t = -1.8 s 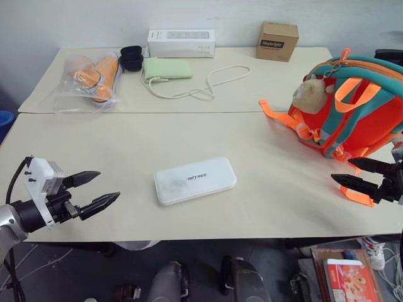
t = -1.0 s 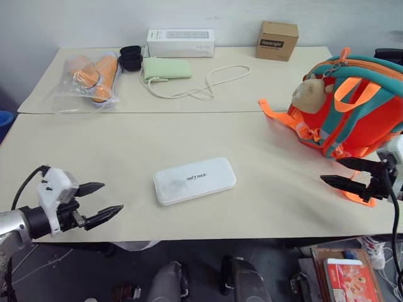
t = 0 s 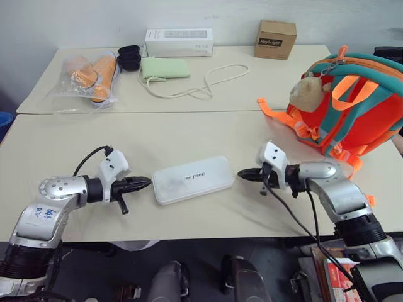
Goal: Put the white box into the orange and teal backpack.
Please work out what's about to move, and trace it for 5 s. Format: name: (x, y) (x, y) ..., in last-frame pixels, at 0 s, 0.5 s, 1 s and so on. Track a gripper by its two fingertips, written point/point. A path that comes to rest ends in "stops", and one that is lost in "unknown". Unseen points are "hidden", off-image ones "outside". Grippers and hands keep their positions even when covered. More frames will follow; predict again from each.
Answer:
white plastic box: (195, 181) (197, 180) (199, 180) (200, 178) (202, 176) (204, 162) (195, 122) (190, 108) (183, 89) (195, 85) (213, 98)
orange and teal backpack: (351, 106) (351, 106) (351, 106) (351, 106) (351, 106) (351, 106) (348, 106) (344, 103) (323, 114) (302, 131) (298, 136)
beige plush keychain: (310, 96) (310, 96) (310, 96) (310, 96) (310, 96) (310, 96) (303, 96) (300, 88) (274, 105) (256, 132) (258, 141)
left gripper: (151, 180)/(152, 182) (150, 179)/(152, 180) (149, 178)/(151, 178) (162, 177)/(166, 175) (178, 176)/(181, 173) (181, 162)/(184, 159) (168, 127)/(172, 125) (163, 114)/(167, 113) (156, 97)/(160, 96) (165, 91)/(170, 94) (185, 97)/(189, 107)
right gripper: (239, 172)/(237, 174) (240, 180)/(238, 182) (241, 187)/(239, 190) (241, 188)/(240, 190) (242, 187)/(240, 189) (250, 182)/(248, 186) (335, 135)/(316, 142) (336, 112)/(311, 118) (313, 114)/(289, 131) (310, 132)/(287, 158) (312, 137)/(291, 165)

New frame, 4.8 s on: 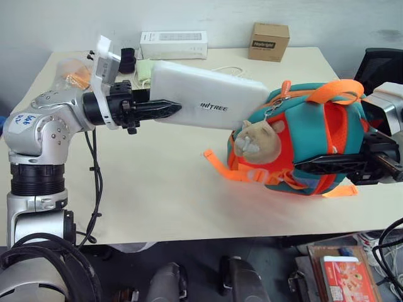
white plastic box: (207, 96) (221, 100) (235, 105) (263, 123) (279, 137) hidden hidden hidden hidden hidden hidden
beige plush keychain: (258, 142) (258, 140) (259, 139) (257, 143) (251, 146) (251, 138) (259, 136) (261, 137) (263, 137) (269, 138) (232, 138)
left gripper: (178, 98)/(183, 106) (195, 97)/(199, 108) (213, 97)/(216, 109) (246, 112)/(248, 127) (253, 112)/(251, 139) (236, 111)/(236, 140) (244, 134)/(244, 152) (245, 134)/(248, 145) (253, 118)/(258, 149) (268, 133)/(271, 152) (232, 132)/(233, 145)
right gripper: (314, 138)/(293, 165) (310, 136)/(288, 163) (305, 134)/(284, 161) (300, 137)/(278, 165) (296, 141)/(273, 169) (295, 138)/(272, 165) (296, 135)/(273, 162) (297, 136)/(273, 163) (296, 137)/(273, 164) (295, 137)/(271, 164) (305, 135)/(281, 162)

